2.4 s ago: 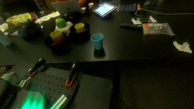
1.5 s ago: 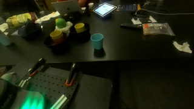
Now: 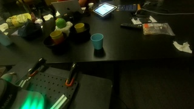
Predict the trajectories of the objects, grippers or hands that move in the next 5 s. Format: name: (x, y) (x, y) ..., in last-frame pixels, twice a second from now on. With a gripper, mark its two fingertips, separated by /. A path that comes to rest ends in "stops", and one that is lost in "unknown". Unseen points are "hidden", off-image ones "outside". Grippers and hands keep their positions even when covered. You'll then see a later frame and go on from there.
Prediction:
green ball: (61, 23) (61, 23) (62, 24) (56, 24) (41, 26) (37, 33) (41, 37) (41, 39) (42, 39) stops
gripper: (56, 20)/(45, 22) (63, 21)/(54, 24) (65, 22)/(58, 25) (60, 21)/(52, 24) (45, 23)/(36, 25) (41, 32)/(32, 33) (46, 37)/(37, 39) (43, 32)/(32, 33) (54, 21)/(44, 23) (59, 26)/(50, 28) (64, 26)/(55, 29)

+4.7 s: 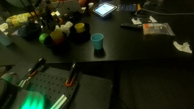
white cloth: (64, 28) (68, 27) (67, 28) (67, 28) (67, 28) (67, 28) (64, 29) (61, 25) (65, 18) (72, 10) (79, 6)
gripper: (60, 27)/(51, 30) (65, 25)/(57, 29) (64, 24)/(56, 26) (68, 22)/(60, 24) (69, 25)/(62, 27) (69, 29)/(65, 30) (65, 31)/(64, 31) (59, 24)/(58, 24) (60, 8)/(59, 8) outside outside

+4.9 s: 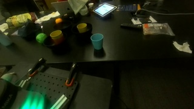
white cloth: (78, 4) (81, 10) (81, 20) (78, 28) (72, 37) (67, 45) (68, 46) (69, 41) (73, 38) (74, 37) (68, 39)
black bowl: (82, 31) (82, 31) (82, 31) (82, 31) (82, 31) (82, 31) (82, 31) (82, 30) (86, 28) (88, 27) (89, 27)
yellow cup: (82, 28) (82, 28) hidden hidden hidden (82, 28) (82, 28) (82, 27) (86, 25) (88, 24) (88, 24)
black bowl: (55, 42) (55, 42) (55, 42) (55, 42) (55, 42) (55, 42) (55, 42) (53, 40) (52, 40) (52, 40) (47, 41)
stacked yellow and orange cups: (57, 37) (57, 37) (57, 37) (57, 37) (57, 37) (57, 37) (57, 37) (54, 35) (53, 35) (53, 35) (48, 36)
gripper: outside outside (78, 15)/(77, 15) (79, 19)/(78, 20) (69, 30)/(68, 31) (65, 38)/(64, 38) (67, 41)/(66, 41) (69, 36)/(68, 36) (71, 32)/(70, 33) (76, 32)/(75, 33) (65, 35)/(64, 35)

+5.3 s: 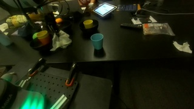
green ball: (37, 37) (42, 33) (48, 29) (52, 26) hidden hidden hidden hidden hidden hidden hidden
white cloth: (62, 41) (66, 39) (71, 38) (75, 37) stops
gripper: (59, 37)/(58, 37) (58, 37)/(57, 37) (70, 33)/(69, 33) (76, 32)/(74, 32) (76, 29)/(71, 30) (67, 31)/(58, 31) (70, 38)/(61, 37) (71, 40)/(62, 39) (71, 46)/(62, 45) (72, 48)/(64, 46) (69, 48)/(65, 47)

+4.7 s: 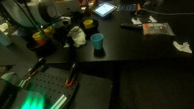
gripper: (72, 48)/(65, 46) (69, 48)/(66, 47) (68, 49)/(68, 49) (71, 44)/(71, 44) (75, 31)/(75, 31) (77, 30)/(76, 30) (75, 35)/(70, 34) (78, 31)/(72, 28) (79, 31)/(74, 27) (78, 35)/(75, 30) (75, 38)/(72, 33)

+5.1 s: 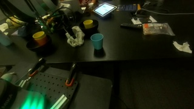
white cloth: (75, 37) (74, 36) (74, 37) (74, 37) (74, 37) (76, 34) (78, 31) (84, 30) (91, 29) (82, 37) (73, 42)
black bowl: (89, 27) (89, 27) (89, 27) (89, 27) (89, 27) (89, 26) (90, 26) (92, 25) (94, 24) stops
yellow cup: (88, 24) (88, 24) (88, 24) (88, 24) (88, 24) (89, 24) (89, 24) (92, 23) (94, 22) stops
gripper: (75, 38)/(72, 33) (74, 37)/(70, 32) (72, 35)/(68, 30) (73, 36)/(70, 31) (72, 35)/(71, 33) (70, 35)/(70, 34) (76, 23)/(76, 23) (84, 22)/(84, 22) (90, 22)/(89, 22) (78, 33)/(78, 33) (63, 43)/(62, 42)

